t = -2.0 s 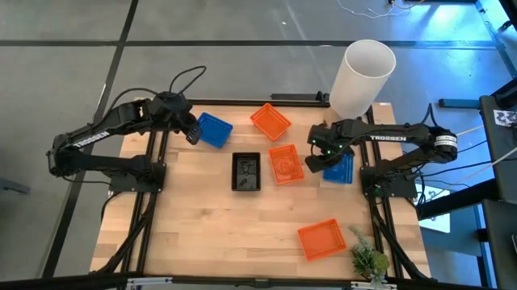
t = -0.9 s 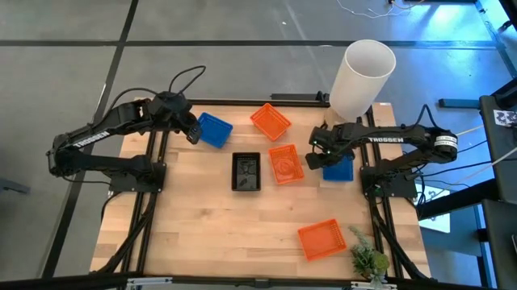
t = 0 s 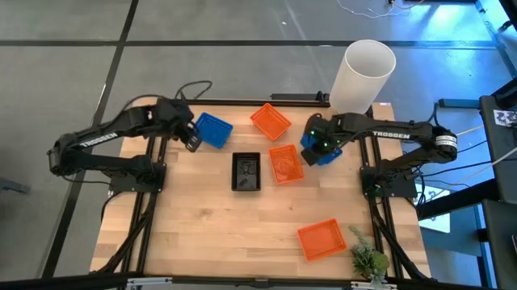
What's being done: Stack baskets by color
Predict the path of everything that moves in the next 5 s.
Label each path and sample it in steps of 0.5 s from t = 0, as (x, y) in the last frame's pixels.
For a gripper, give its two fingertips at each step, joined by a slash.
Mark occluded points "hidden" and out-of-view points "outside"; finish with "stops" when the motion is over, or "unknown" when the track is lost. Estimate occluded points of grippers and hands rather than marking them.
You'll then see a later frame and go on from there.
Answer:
blue plastic basket: (213, 130) (213, 130) (212, 134) (214, 147) stops
blue plastic basket: (322, 147) (295, 123) (284, 118) (269, 109) (247, 113) (226, 128) (220, 131) (220, 132) (218, 135) (216, 138) (216, 141)
robot's left gripper: (193, 131)/(195, 133) (204, 124)/(206, 126) (213, 144)/(215, 146) (219, 155)/(221, 157) (186, 131)/(189, 134) (175, 129)/(177, 132) (176, 130)/(178, 133) (190, 152)/(191, 155) (195, 159)/(196, 162) (188, 145)/(189, 148) (181, 139)/(182, 142)
robot's right gripper: (314, 153)/(315, 153) (299, 129)/(299, 129) (289, 122)/(290, 122) (280, 114)/(280, 114) (251, 125)/(251, 125) (227, 137)/(227, 137) (225, 137)/(225, 137) (227, 134)/(227, 134) (230, 136)/(230, 136) (223, 141)/(223, 141) (221, 140)/(222, 140)

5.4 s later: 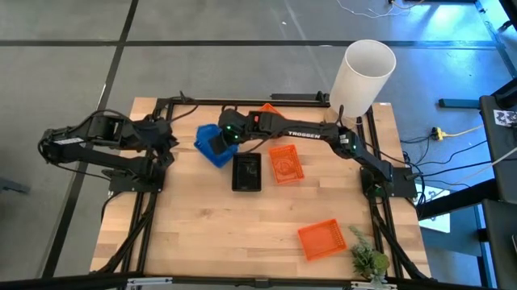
orange plastic basket: (271, 122) (271, 122) (271, 122) (271, 122) (271, 122) (271, 122) (270, 122) (276, 128) (282, 146) (284, 157) (286, 159)
robot's right gripper: (219, 138)/(220, 137) (223, 137)/(223, 137) (258, 136)/(260, 135) (262, 129)/(264, 128) (263, 128)/(266, 126) (263, 135)/(268, 132) (264, 137)/(266, 136) (271, 134)/(271, 134) (268, 163)/(268, 163) (268, 167)/(268, 167) (285, 169)/(285, 169)

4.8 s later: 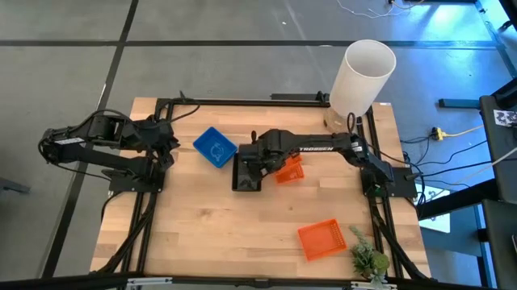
robot's right gripper: (272, 168)/(272, 168) (285, 170)/(285, 170) (279, 169)/(279, 169) (278, 168)/(279, 167) (283, 182)/(285, 181) (283, 178)/(285, 176) (297, 206)/(297, 202) (300, 217)/(302, 214) (302, 225)/(302, 222) (307, 229)/(306, 223) (306, 232)/(305, 227)

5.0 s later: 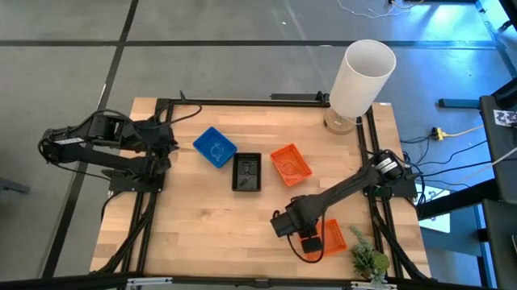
orange plastic basket: (322, 239) (319, 238) (301, 232) (276, 214) (272, 192) (282, 174) (289, 160) stops
robot's right gripper: (306, 232)/(305, 227) (310, 231)/(308, 226) (296, 222)/(296, 222) (274, 205)/(274, 205) (276, 174)/(276, 174) (291, 147)/(291, 147) (293, 147)/(293, 147) (294, 149)/(294, 149) stops

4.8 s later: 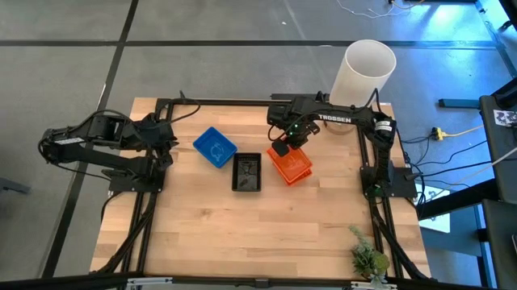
robot's left gripper: (178, 139)/(180, 143) (178, 139)/(180, 143) (178, 139)/(180, 143) (178, 139)/(180, 143) (179, 144)/(180, 147) (167, 137)/(167, 137) (144, 130)/(144, 130) (132, 125)/(132, 125) (139, 125)/(139, 125) (155, 129)/(155, 129) (177, 136)/(177, 136)
robot's right gripper: (294, 150)/(294, 150) (295, 151)/(295, 151) (293, 152)/(297, 150) (295, 155)/(299, 153) (288, 162)/(289, 161) (278, 154)/(278, 154) (316, 131)/(316, 131) (340, 134)/(340, 134) (366, 133)/(366, 133) (371, 137)/(371, 137) (353, 144)/(353, 144)

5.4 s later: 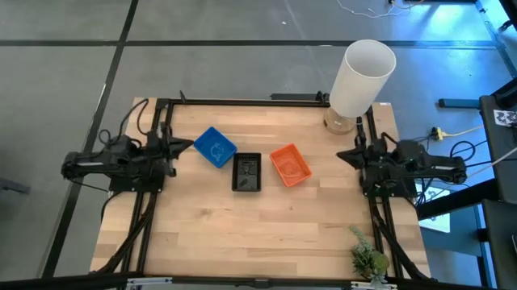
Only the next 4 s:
robot's left gripper: (193, 141)/(193, 141) (204, 150)/(204, 150) (203, 146)/(203, 146) stops
robot's right gripper: (337, 154)/(337, 154) (326, 163)/(326, 163) (325, 171)/(325, 171) stops

